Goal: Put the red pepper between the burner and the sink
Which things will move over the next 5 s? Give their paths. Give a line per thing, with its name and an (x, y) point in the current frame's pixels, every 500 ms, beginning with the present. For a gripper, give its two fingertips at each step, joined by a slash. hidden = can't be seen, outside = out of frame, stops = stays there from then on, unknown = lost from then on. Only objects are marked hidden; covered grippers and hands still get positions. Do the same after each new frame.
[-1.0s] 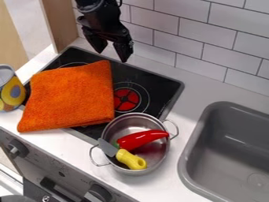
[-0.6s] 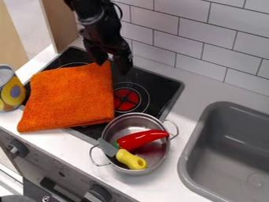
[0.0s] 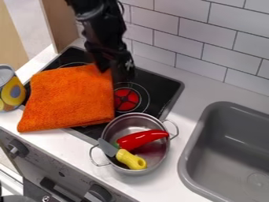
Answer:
red pepper: (138, 139) (138, 139) (138, 139) (138, 139) (138, 139) (138, 140) (138, 143) (140, 124) (150, 89) (171, 84) (175, 89)
yellow-handled toy knife: (124, 156) (124, 156) (124, 156) (124, 155) (124, 155) (123, 156) (126, 162) stops
black robot gripper: (103, 72)/(125, 84) (113, 100)/(129, 118) (119, 110)/(136, 130) (126, 120)/(142, 141) (129, 127)/(145, 150) (130, 134)/(144, 158) (134, 141)/(145, 156) (134, 121)/(147, 136) (142, 87)/(161, 99) (162, 82)/(183, 89) (165, 85)/(186, 92)

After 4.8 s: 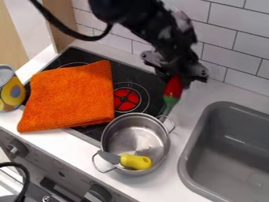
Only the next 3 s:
red pepper: (174, 85) (176, 94) (178, 102) (181, 107) (181, 110) stops
black robot gripper: (165, 82)/(186, 89) (166, 90)/(187, 97) (168, 97)/(189, 104) (171, 102)/(192, 109) (167, 104)/(194, 113) (163, 104)/(197, 116) (162, 102)/(198, 116)

